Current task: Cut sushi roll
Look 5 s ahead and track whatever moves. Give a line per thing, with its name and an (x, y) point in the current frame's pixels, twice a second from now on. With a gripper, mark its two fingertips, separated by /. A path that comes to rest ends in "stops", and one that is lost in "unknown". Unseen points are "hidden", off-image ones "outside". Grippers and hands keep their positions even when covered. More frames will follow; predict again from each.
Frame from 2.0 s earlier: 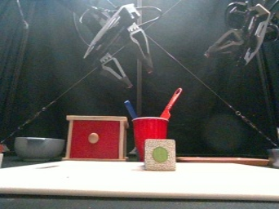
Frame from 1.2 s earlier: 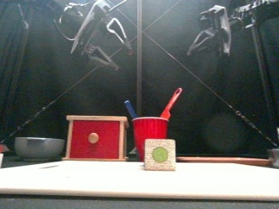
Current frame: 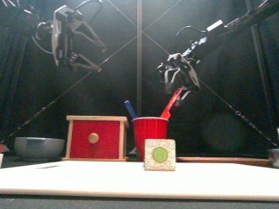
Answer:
red plastic knife: (162, 121) (161, 116) (161, 105) (161, 68) (160, 44) (157, 53) (155, 55) (154, 53) (154, 53) (154, 54) (154, 56)
left gripper: (105, 51)/(101, 70) (90, 59)/(88, 76) (89, 44)/(89, 63) (90, 36)/(90, 55) (94, 27)/(96, 46) (102, 8)/(105, 30) (108, 2)/(112, 26) (113, 5)/(117, 30) (118, 4)/(123, 25) (121, 0)/(125, 3) (114, 0)/(118, 8)
right gripper: (168, 93)/(178, 105) (173, 99)/(176, 101) (170, 90)/(173, 92) (174, 56)/(177, 58) (183, 36)/(185, 38) (184, 45)/(186, 47) (184, 48)/(185, 50) (182, 46)/(184, 48) (182, 46)/(184, 48) (182, 47)/(183, 49) (181, 49)/(183, 51)

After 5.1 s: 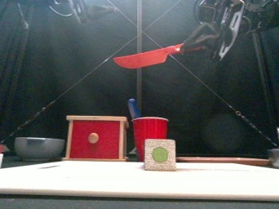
red plastic knife: (154, 57) (154, 57) (151, 55) (149, 60) (149, 62) (150, 65) (150, 65) (150, 67) (150, 68) (150, 69) (151, 66)
left gripper: (112, 0)/(116, 9) (102, 50)/(103, 66) (101, 54)/(101, 65) (113, 53)/(111, 61) (119, 44)/(116, 52) (112, 1)/(112, 15) (117, 33)/(115, 45) (119, 55)/(116, 67) (123, 69)/(120, 75) (124, 74)/(121, 77) (123, 69)/(120, 73)
right gripper: (181, 49)/(183, 51) (181, 49)/(183, 51) (178, 48)/(180, 50) (177, 53)/(179, 54) (176, 54)/(178, 56) (177, 56)/(179, 58) stops

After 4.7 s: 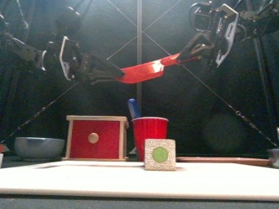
red plastic knife: (150, 69) (151, 64) (152, 65) (152, 67) (152, 68) (152, 75) (154, 95) (158, 110) (162, 124) (162, 130) (163, 144)
left gripper: (124, 75)/(122, 78) (122, 66)/(119, 70) (122, 66)/(119, 70) (121, 68)/(119, 72) (122, 69)/(119, 73) (121, 77)/(119, 80) (123, 96)/(120, 98) (125, 110)/(122, 111) (128, 124)/(125, 124) (127, 130)/(124, 130) (126, 143)/(123, 143)
right gripper: (177, 59)/(179, 61) (179, 57)/(181, 59) (179, 58)/(181, 59) (179, 61)/(181, 62) (179, 63)/(180, 63) (179, 69)/(181, 69) (187, 93)/(189, 91) (194, 112)/(194, 109) (201, 130)/(200, 127) (203, 137)/(201, 134) (204, 152)/(202, 149)

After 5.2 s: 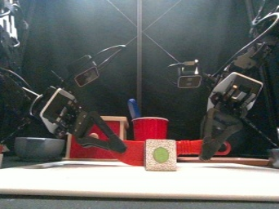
red plastic knife: (163, 151) (160, 150) (161, 116) (163, 124) (163, 127) (164, 146) (165, 151) (159, 121) (162, 122) (165, 123) (163, 128)
left gripper: (125, 150)/(123, 149) (125, 151)/(123, 150) (126, 111)/(123, 111) (126, 122)/(123, 122) (126, 127)/(123, 126) (124, 148)/(121, 147) (124, 154)/(122, 153) (121, 127)/(119, 127) (123, 124)/(120, 124) (126, 124)/(123, 124) (123, 139)/(120, 138)
right gripper: (204, 159)/(202, 156) (198, 158)/(197, 155) (201, 128)/(199, 125) (204, 134)/(202, 131) (207, 136)/(205, 132) (208, 154)/(206, 151) (210, 160)/(208, 157) (204, 126)/(202, 123) (210, 130)/(208, 127) (216, 134)/(213, 130) (213, 136)/(210, 132)

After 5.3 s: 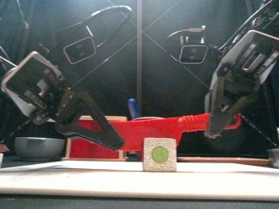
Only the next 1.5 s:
red plastic knife: (162, 131) (161, 150) (163, 144) (164, 122)
left gripper: (121, 147)/(119, 145) (121, 165)/(119, 163) (119, 161)/(117, 158) (118, 114)/(115, 120)
right gripper: (211, 137)/(209, 133) (211, 159)/(209, 155) (215, 153)/(212, 150) (217, 129)/(214, 126)

